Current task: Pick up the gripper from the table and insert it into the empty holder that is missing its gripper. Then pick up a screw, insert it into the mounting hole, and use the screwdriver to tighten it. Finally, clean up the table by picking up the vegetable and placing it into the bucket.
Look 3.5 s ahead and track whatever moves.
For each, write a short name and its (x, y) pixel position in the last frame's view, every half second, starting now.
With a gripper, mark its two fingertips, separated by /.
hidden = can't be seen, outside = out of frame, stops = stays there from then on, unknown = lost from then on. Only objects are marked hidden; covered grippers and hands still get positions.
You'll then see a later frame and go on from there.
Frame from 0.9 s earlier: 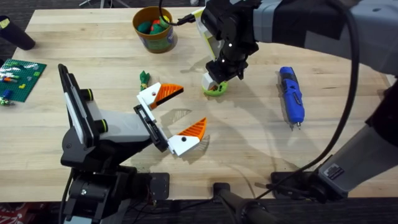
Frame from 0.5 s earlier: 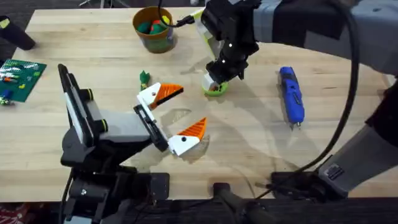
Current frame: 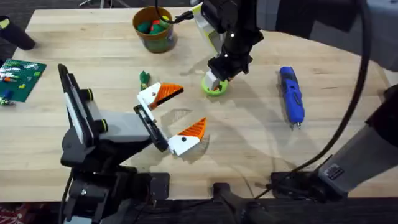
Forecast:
small black screw: (220, 88) (220, 88) (219, 89) (219, 89) (219, 85) (221, 65) (224, 44) (226, 28)
right gripper: (216, 89)/(225, 82) (216, 89)/(224, 83) (216, 89)/(223, 84) (216, 89)/(221, 86) (217, 85)/(220, 84) (220, 64)/(223, 63) (223, 44)/(226, 42) (225, 27)/(228, 25)

